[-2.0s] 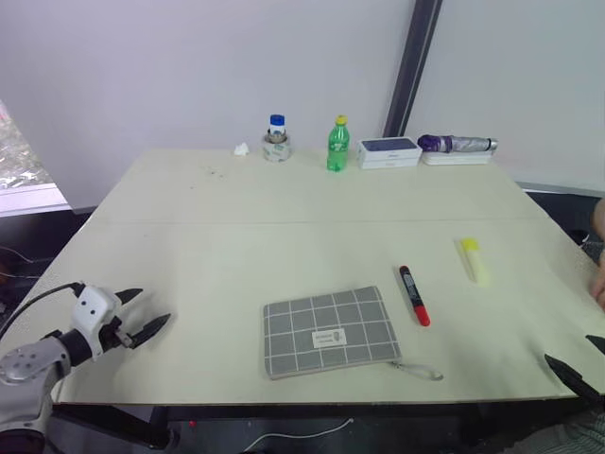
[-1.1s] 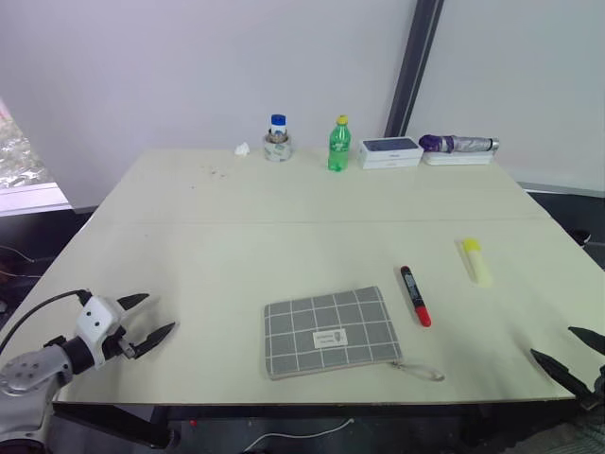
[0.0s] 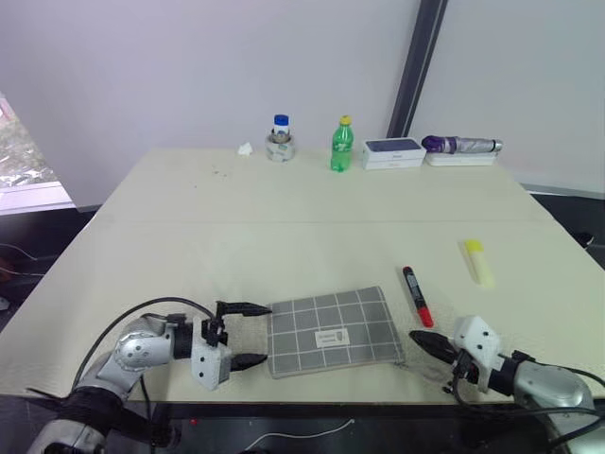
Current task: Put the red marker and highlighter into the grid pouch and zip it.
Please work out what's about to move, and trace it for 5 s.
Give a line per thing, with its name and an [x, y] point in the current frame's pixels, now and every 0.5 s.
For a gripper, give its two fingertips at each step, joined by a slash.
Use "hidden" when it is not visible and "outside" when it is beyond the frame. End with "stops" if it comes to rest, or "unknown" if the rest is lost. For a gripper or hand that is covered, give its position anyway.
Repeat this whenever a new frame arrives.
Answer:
gray grid pouch: [332, 332] [335, 330] [331, 329] [328, 318] [323, 309] [318, 299] [316, 289] [319, 282] [311, 271] stops
left gripper: [272, 311]/[268, 357] [294, 314]/[288, 355] [302, 332]/[298, 344] [300, 329]/[295, 336] [296, 321]/[292, 328] [292, 313]/[288, 320] [296, 307]/[292, 315] [301, 292]/[298, 300] [295, 281]/[292, 288] stops
right gripper: [409, 335]/[411, 331] [398, 333]/[399, 329] [394, 336]/[395, 332] [389, 332]/[391, 328] [383, 328]/[385, 324] [376, 324]/[379, 321] [325, 310]/[328, 305] [299, 314]/[302, 308] [323, 323]/[336, 281] [388, 308]/[420, 289] [398, 308]/[423, 302]

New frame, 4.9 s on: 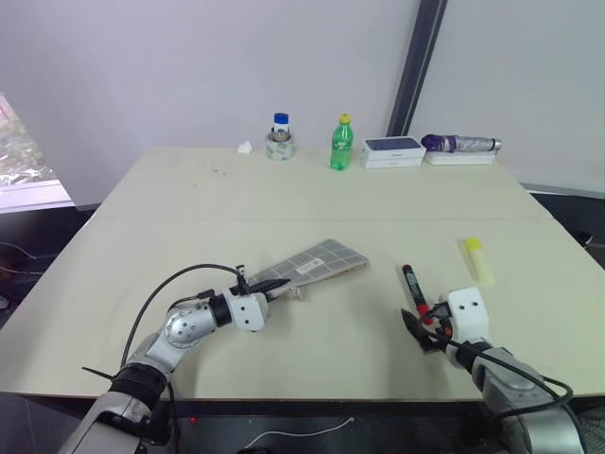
gray grid pouch: [306, 269] [312, 272] [317, 276] [324, 282] [323, 290] [327, 288] [332, 287] [337, 287] stops
red and black marker: [417, 296] [394, 296] [371, 296] [347, 294] [335, 298] hidden hidden hidden hidden hidden hidden
yellow highlighter: [477, 261] [477, 261] [477, 261] [477, 261] [477, 261] [477, 261] [477, 261] [477, 261] [453, 278] [412, 307] [395, 317]
left gripper: [290, 280]/[288, 288] [295, 283]/[293, 291] [300, 287]/[297, 294] [305, 291]/[302, 298] [303, 299]/[299, 306] [302, 295]/[299, 303] [307, 293]/[303, 302] [312, 293]/[308, 302] stops
right gripper: [401, 308]/[427, 303] [386, 308]/[405, 300] [372, 308]/[382, 298] [355, 303]/[359, 292] [342, 304]/[345, 294] [367, 327]/[371, 288] [407, 306]/[419, 275] [448, 272]/[469, 260] [444, 287]/[460, 277] [416, 322]/[427, 307] [402, 333]/[411, 316]

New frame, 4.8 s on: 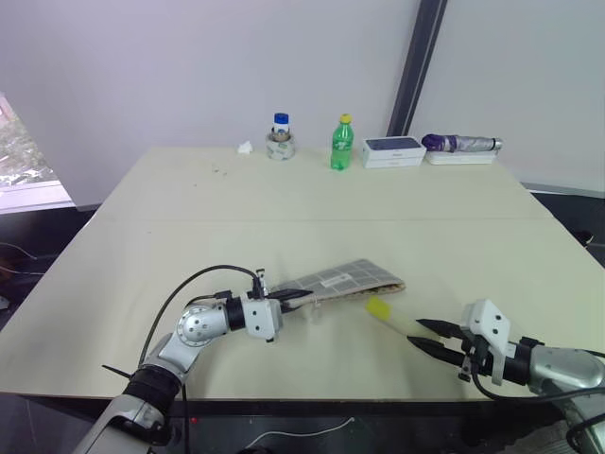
gray grid pouch: [337, 285] [339, 287] [337, 289] [329, 292] [328, 291] [336, 293] [340, 292] [346, 287] [351, 281] [340, 286] [326, 290]
yellow highlighter: [399, 320] [389, 313] [374, 307] [350, 305] [347, 301] hidden hidden hidden hidden hidden hidden
left gripper: [314, 291]/[310, 300] [315, 295]/[311, 304] [315, 299]/[310, 307] [310, 302]/[306, 311] [311, 302]/[306, 310] [313, 302]/[309, 311] [318, 302]/[313, 311] [324, 295]/[320, 303] [330, 287]/[326, 295] [319, 294]/[315, 301] [288, 288]/[288, 309]
right gripper: [406, 337]/[416, 320] [396, 327]/[403, 310] [379, 319]/[383, 301] [354, 314]/[356, 297] [353, 310]/[355, 293] [367, 309]/[377, 276] [368, 320]/[382, 283] [348, 318]/[358, 296] [329, 315]/[334, 309] [380, 319]/[383, 315] [418, 320]/[429, 307]

